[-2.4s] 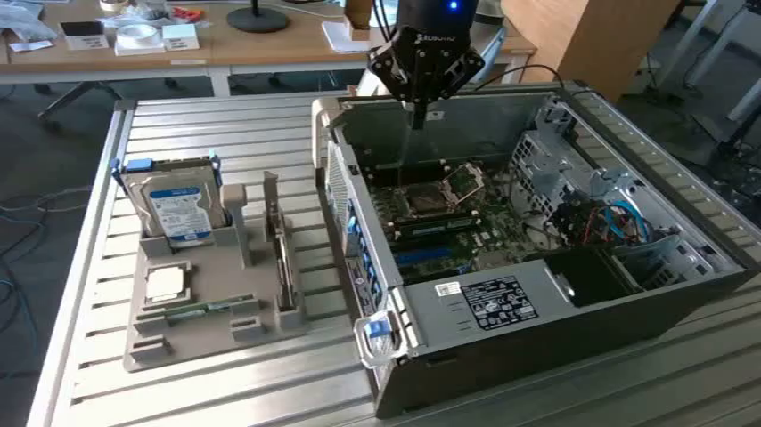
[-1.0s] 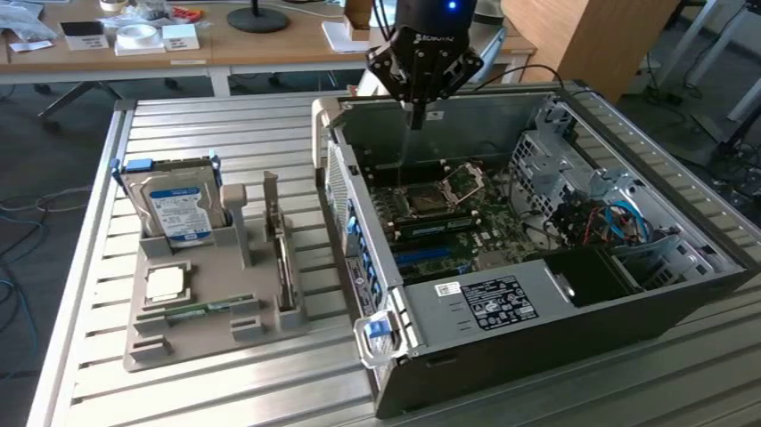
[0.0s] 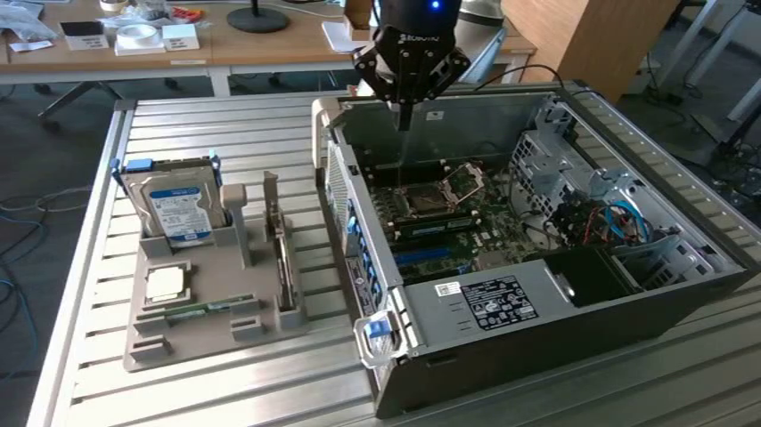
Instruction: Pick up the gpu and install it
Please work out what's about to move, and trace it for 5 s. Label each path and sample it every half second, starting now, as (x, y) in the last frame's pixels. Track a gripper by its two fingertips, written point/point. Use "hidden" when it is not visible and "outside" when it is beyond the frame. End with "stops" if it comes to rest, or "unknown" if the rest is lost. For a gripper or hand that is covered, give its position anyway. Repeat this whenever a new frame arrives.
gripper: (400, 126)/(399, 126) (392, 126)/(391, 126) (382, 127)/(382, 127) (373, 127)/(372, 127) (362, 127)/(362, 127) (351, 126)/(350, 127) (338, 126)/(337, 126) (324, 126)/(323, 126) (310, 126)/(310, 126) (297, 126)/(296, 126) (285, 127)/(284, 127)

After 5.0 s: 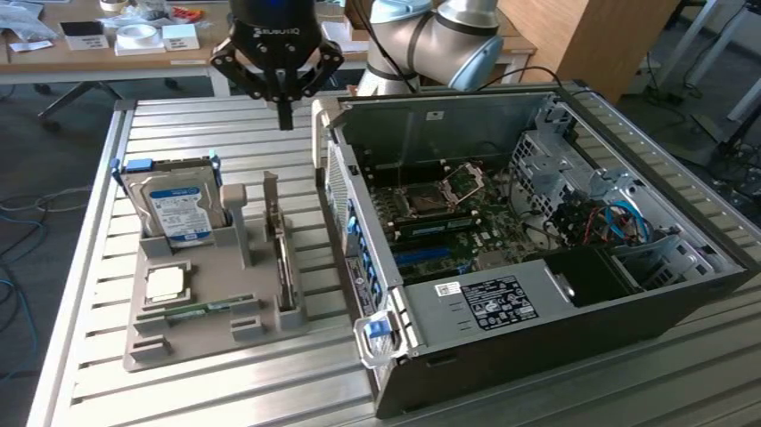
gripper: (285, 127)/(284, 127) (280, 128)/(279, 128) (277, 128)/(276, 128) (274, 128)/(274, 128) (273, 129)/(273, 129) (271, 133)/(270, 133) (269, 140)/(269, 140) (270, 147)/(270, 147) (270, 152)/(270, 153) (270, 157)/(269, 157) (269, 161)/(268, 161)

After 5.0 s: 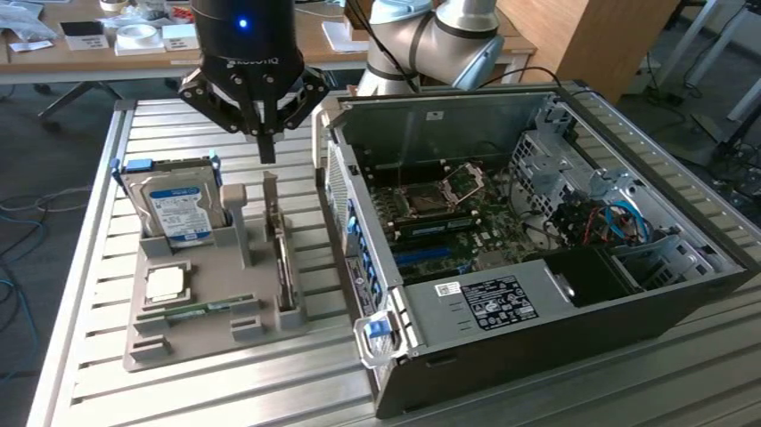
gripper: (269, 161)/(268, 161) (266, 163)/(265, 163) (264, 167)/(263, 167) (262, 170)/(262, 170) (262, 171)/(261, 171) (262, 172)/(262, 172) (262, 172)/(262, 172) (262, 172)/(262, 172) (271, 172)/(253, 174) (280, 171)/(244, 174) (286, 169)/(236, 173)

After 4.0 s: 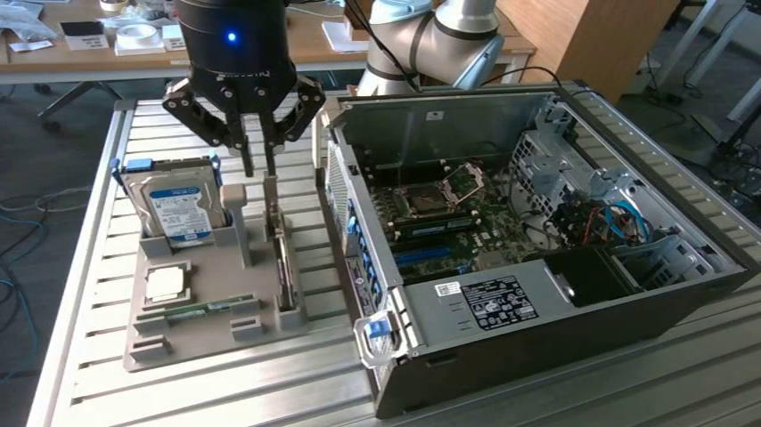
gripper: (271, 172)/(253, 174) (280, 171)/(244, 174) (286, 169)/(236, 173) (286, 169)/(236, 173) (286, 169)/(236, 173) (286, 170)/(237, 174) (287, 176)/(238, 180) (287, 180)/(239, 184) (287, 180)/(239, 184) (288, 184)/(240, 188) (288, 189)/(241, 193)

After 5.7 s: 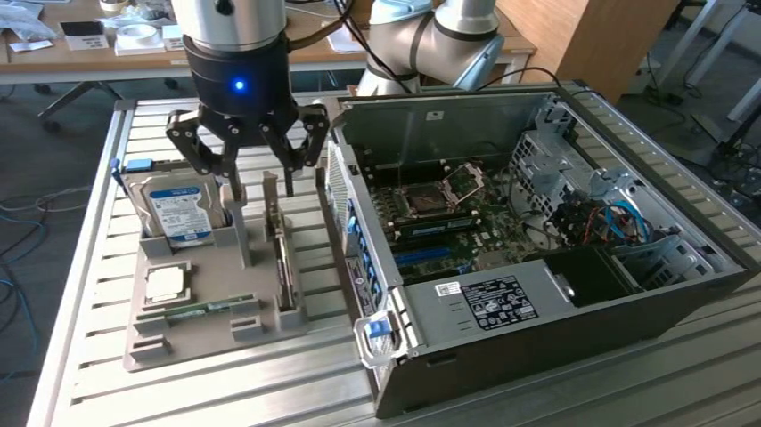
gripper: (289, 193)/(242, 198) (289, 199)/(243, 203) (290, 204)/(244, 208) (290, 207)/(245, 211) (290, 209)/(245, 213) (290, 209)/(245, 214) (290, 210)/(246, 214) (291, 213)/(246, 218) (291, 217)/(247, 222) stops

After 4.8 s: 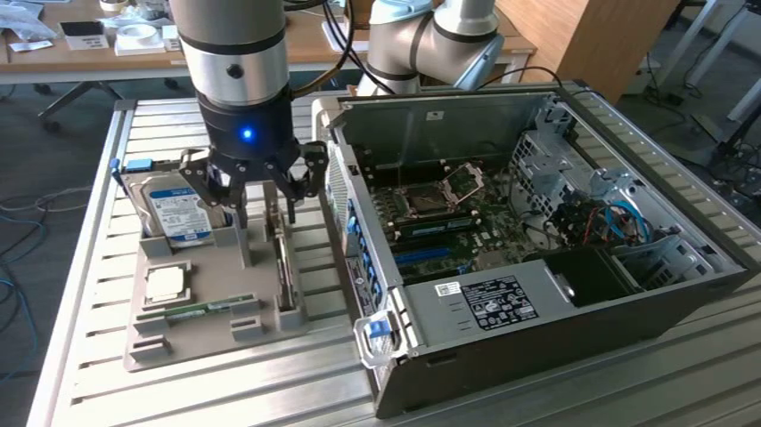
gripper: (291, 220)/(248, 224) (291, 220)/(248, 225) (293, 222)/(250, 227) (293, 224)/(251, 229) (294, 226)/(251, 232) (294, 229)/(252, 234) (294, 231)/(252, 236) (295, 231)/(253, 237) (297, 234)/(256, 239) (300, 236)/(259, 241) (301, 239)/(260, 244)

